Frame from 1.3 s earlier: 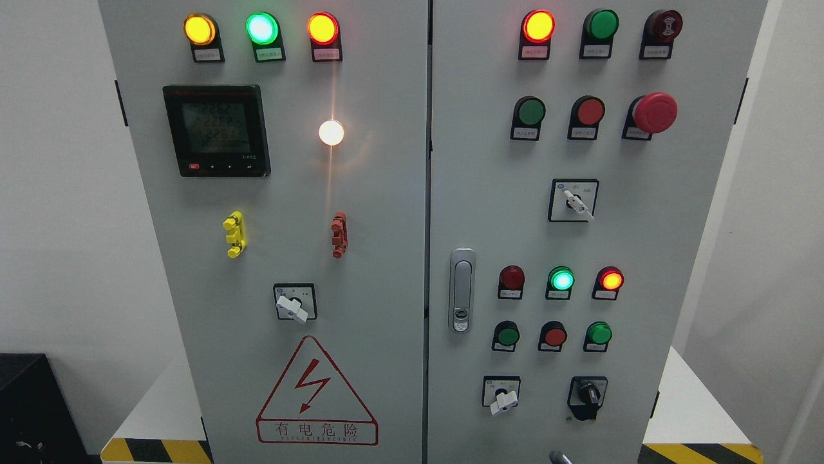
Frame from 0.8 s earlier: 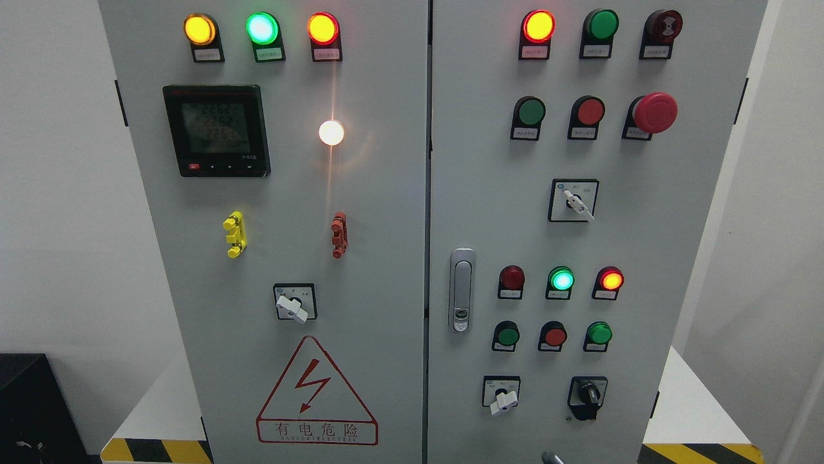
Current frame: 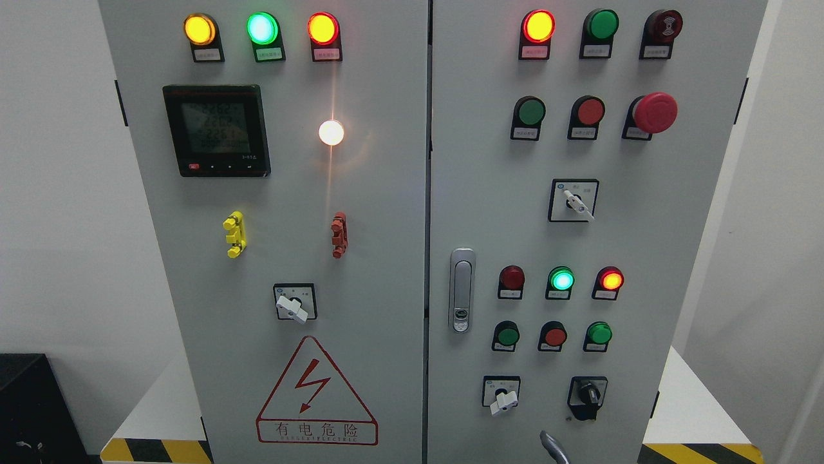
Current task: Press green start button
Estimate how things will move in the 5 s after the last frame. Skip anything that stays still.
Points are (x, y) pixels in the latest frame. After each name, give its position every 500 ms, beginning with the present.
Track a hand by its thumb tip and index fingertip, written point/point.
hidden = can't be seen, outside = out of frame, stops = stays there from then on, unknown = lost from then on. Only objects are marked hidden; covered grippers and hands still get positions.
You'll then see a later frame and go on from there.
robot hand: (509, 463)/(543, 434) (502, 462)/(541, 407) (496, 460)/(539, 380) (492, 438)/(529, 359) (484, 424)/(516, 348) (476, 419)/(506, 345) (472, 416)/(502, 343) (474, 412)/(503, 340) (475, 408)/(504, 337) stops

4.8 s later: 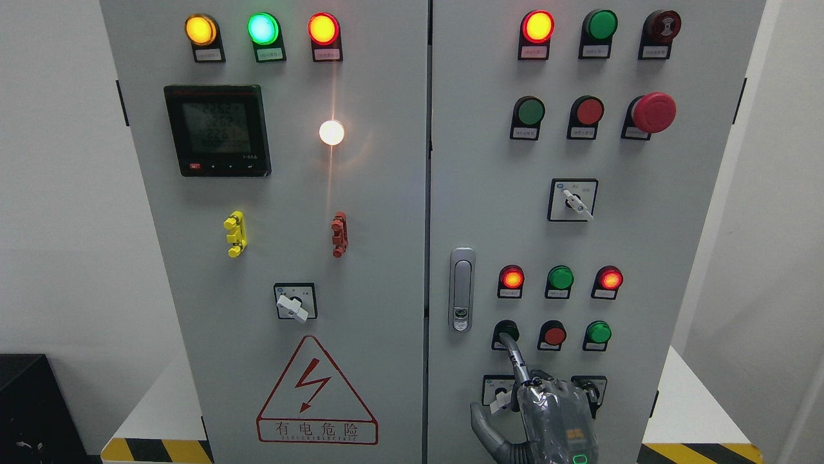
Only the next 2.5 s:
robot hand: (474, 405)/(503, 335) (474, 405)/(503, 335) (476, 406)/(505, 336) (482, 412)/(510, 343) (494, 432)/(523, 362) (516, 455)/(545, 382)

